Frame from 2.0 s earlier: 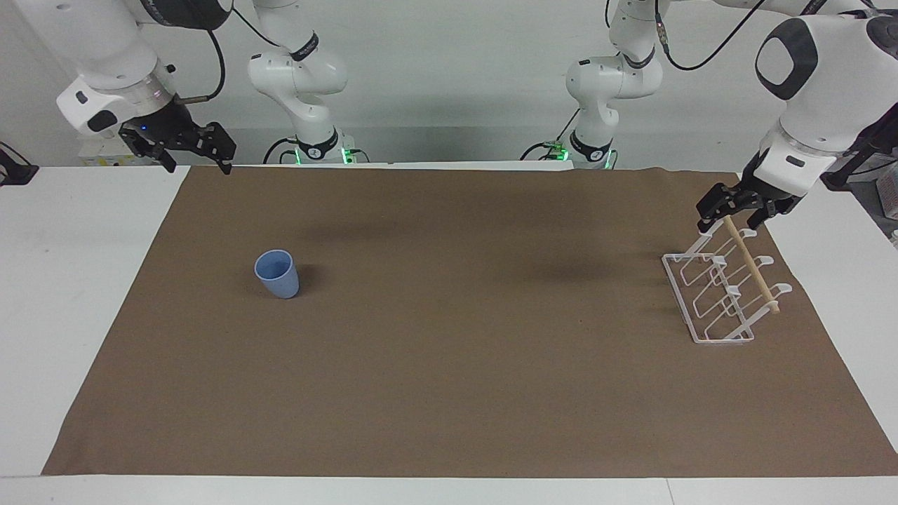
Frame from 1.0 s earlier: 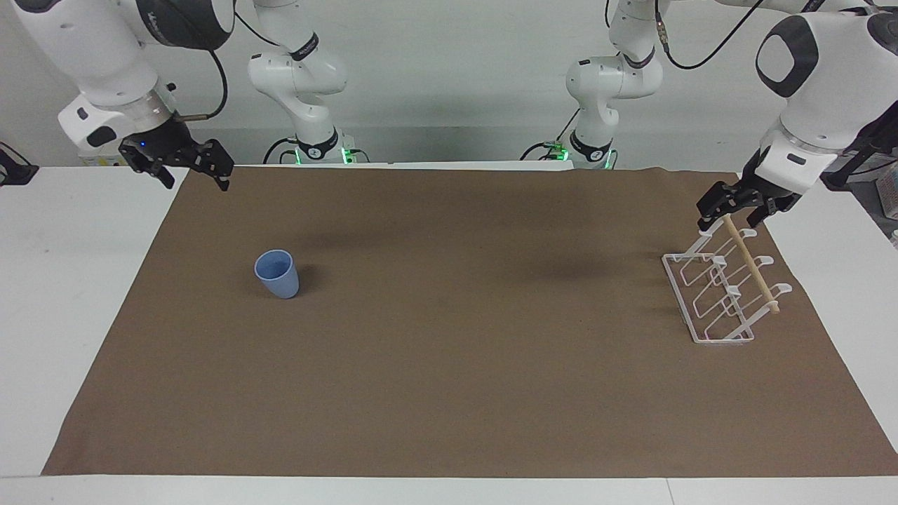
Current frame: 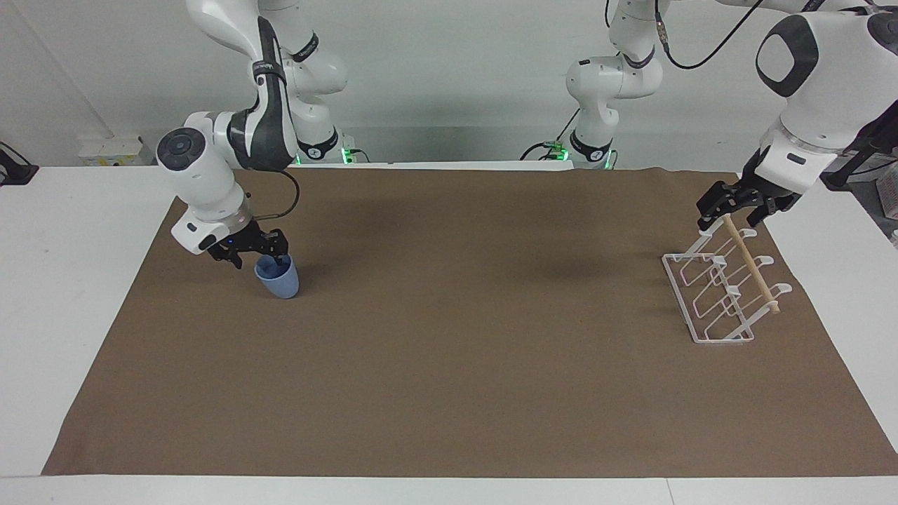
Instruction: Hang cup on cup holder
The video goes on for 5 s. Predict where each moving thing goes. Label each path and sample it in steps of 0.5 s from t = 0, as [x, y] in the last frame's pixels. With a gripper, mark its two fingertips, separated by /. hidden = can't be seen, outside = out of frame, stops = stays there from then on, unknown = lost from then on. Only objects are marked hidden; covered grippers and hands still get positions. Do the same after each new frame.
blue cup: [276, 274] [276, 274] [279, 274] [308, 256] [366, 218] [425, 189] [469, 182] [490, 175] stops
robot's left gripper: [705, 226]/[751, 222] [705, 226]/[751, 222] [705, 226]/[751, 222] [705, 225]/[751, 221] [708, 210]/[754, 206] [665, 211]/[697, 198] [601, 226]/[605, 197] [554, 218]/[547, 184] [531, 211]/[528, 177] [513, 202]/[511, 167] [512, 200]/[509, 174]
robot's right gripper: [241, 261]/[277, 258] [254, 268]/[273, 266] [263, 268]/[265, 267] [280, 255]/[282, 255] [356, 221]/[357, 220] [413, 193]/[414, 192] [453, 186]/[453, 186] [476, 178]/[477, 177] stops

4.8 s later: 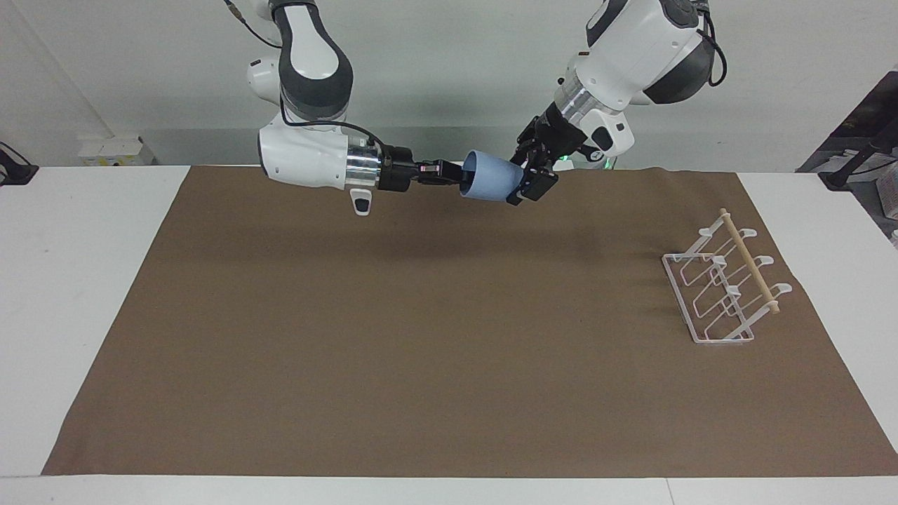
blue cup: [495, 177] [494, 177] [492, 176] [490, 175] [555, 199] [683, 224] [744, 249] [764, 274] [757, 284] [752, 284] [745, 286]
robot's left gripper: [512, 201]/[510, 171] [512, 200]/[509, 174] [511, 200]/[509, 174] [506, 198]/[504, 172] [559, 215]/[554, 188] [722, 224]/[705, 200] [776, 255]/[759, 228] [796, 276]/[781, 247] [782, 292]/[770, 262] [777, 288]/[765, 258] [769, 289]/[757, 259]
robot's right gripper: [479, 179]/[480, 178] [478, 179]/[479, 179] [478, 179]/[479, 178] [447, 190]/[462, 186] [352, 216]/[385, 210] [236, 199]/[284, 201] [175, 154]/[228, 160] [183, 170]/[235, 176] stops

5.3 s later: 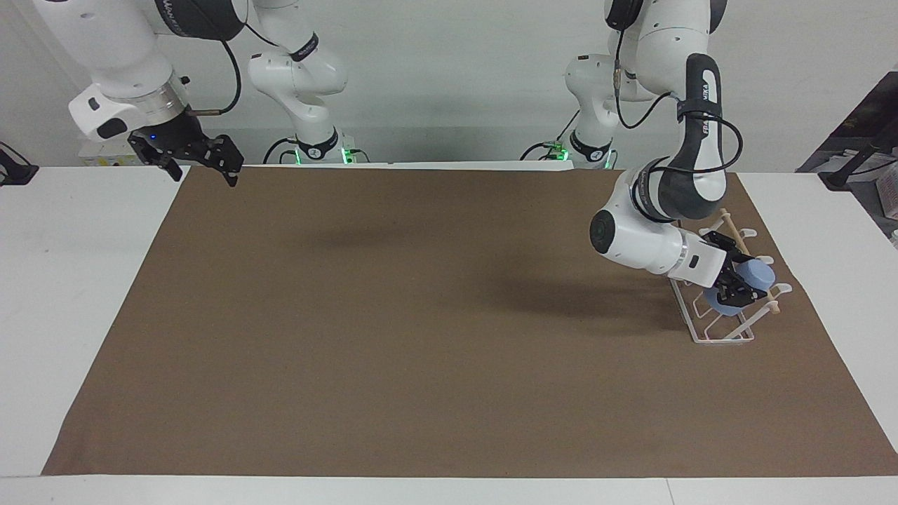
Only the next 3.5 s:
blue cup: [739, 288] [737, 296] [717, 303] stops
robot's left gripper: [764, 293]/[753, 263] [762, 303]/[752, 272] [750, 307]/[741, 266] [745, 291]/[748, 246] [694, 282]/[715, 246] [692, 248]/[730, 230] [708, 224]/[754, 218] [711, 207]/[758, 202]

